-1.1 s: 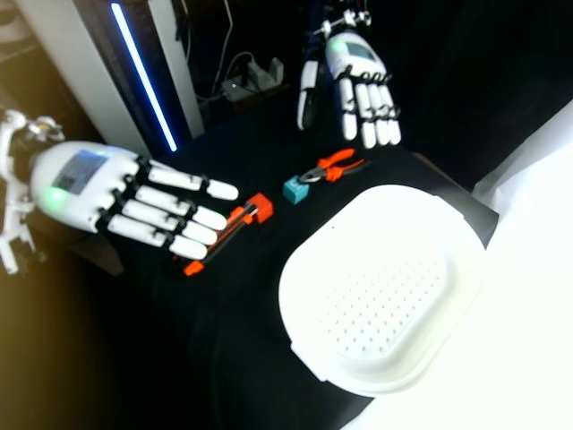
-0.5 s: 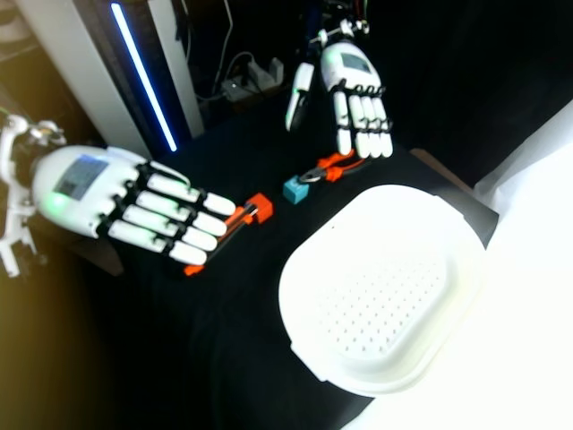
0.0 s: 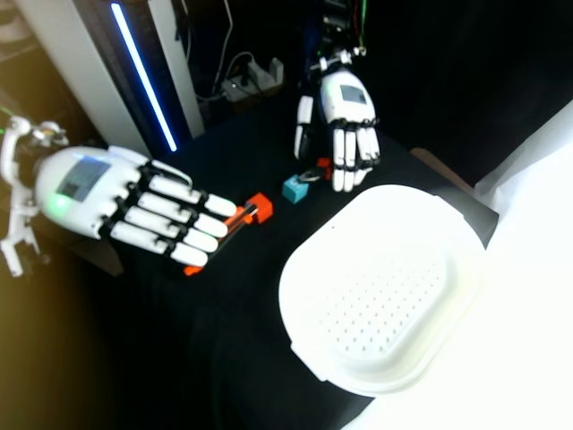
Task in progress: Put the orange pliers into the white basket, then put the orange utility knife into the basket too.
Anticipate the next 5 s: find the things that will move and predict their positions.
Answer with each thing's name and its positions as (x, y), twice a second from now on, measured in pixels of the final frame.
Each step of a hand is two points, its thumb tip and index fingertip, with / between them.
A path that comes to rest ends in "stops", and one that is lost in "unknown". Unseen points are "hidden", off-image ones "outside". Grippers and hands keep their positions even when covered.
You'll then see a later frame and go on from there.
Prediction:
orange pliers: (333, 168) (335, 160) (328, 132) (370, 134) (376, 184) (382, 233) (384, 253) stops
orange and black utility knife: (216, 239) (216, 239) (216, 239) (216, 239) (216, 239) (216, 239) (216, 239) (215, 240) (207, 220) (193, 184) (282, 218)
left robot hand: (189, 185)/(234, 211) (190, 187)/(234, 213) (190, 188)/(234, 213) (192, 190)/(237, 214) (194, 190)/(240, 214) (195, 190)/(243, 214) (205, 200)/(256, 227) (220, 215)/(257, 239) (230, 187)/(257, 216) (241, 133)/(266, 177) (324, 165)/(341, 208)
right robot hand: (298, 156)/(338, 188) (309, 164)/(328, 184) (302, 144)/(323, 157) (340, 136)/(372, 159) (332, 163)/(385, 200) (324, 190)/(399, 241) (340, 167)/(420, 199) (347, 124)/(417, 128) (348, 111)/(418, 105) (350, 107)/(422, 97) (343, 111)/(412, 107)

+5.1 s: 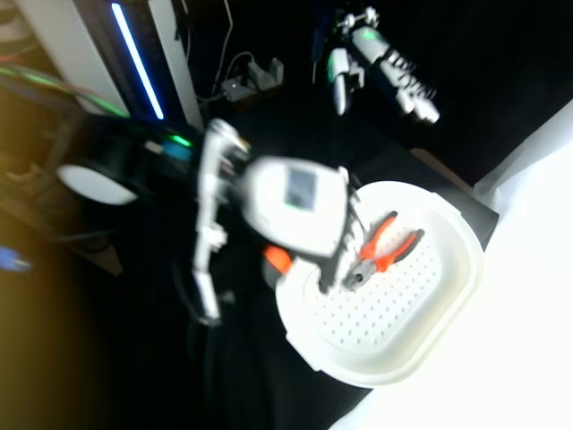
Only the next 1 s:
orange and black utility knife: (305, 228) (318, 256) (330, 284)
left robot hand: (344, 176)/(359, 218) (333, 150)/(361, 184) (323, 125)/(362, 150)
right robot hand: (341, 112)/(409, 110) (344, 110)/(412, 104) (346, 107)/(415, 99)

